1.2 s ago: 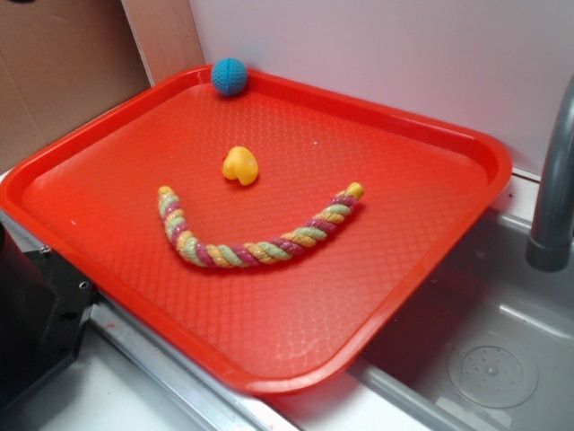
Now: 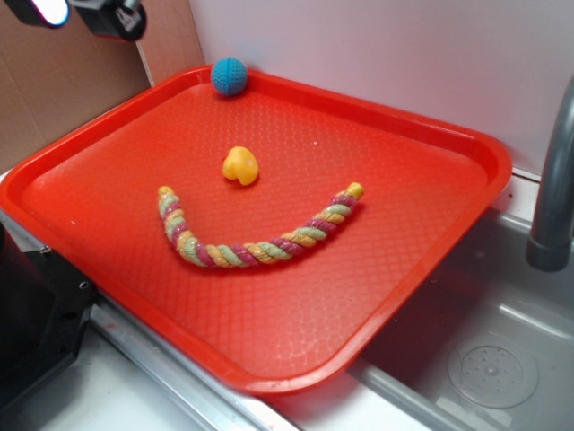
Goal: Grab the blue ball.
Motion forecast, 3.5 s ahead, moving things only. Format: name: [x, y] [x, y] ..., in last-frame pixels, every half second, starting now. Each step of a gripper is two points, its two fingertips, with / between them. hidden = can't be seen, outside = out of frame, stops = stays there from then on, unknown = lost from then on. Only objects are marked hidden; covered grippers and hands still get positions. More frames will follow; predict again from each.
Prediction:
blue ball: [230, 76] [230, 76] [230, 76] [230, 76] [221, 76] [209, 76] [174, 59] [123, 51]
robot's right gripper: [63, 22]/[125, 30] [113, 43]/[170, 47] [166, 71]/[216, 79] [199, 74]/[245, 83] [205, 82]/[246, 92] [202, 84]/[229, 90] [167, 65]/[193, 69] [119, 61]/[149, 68]

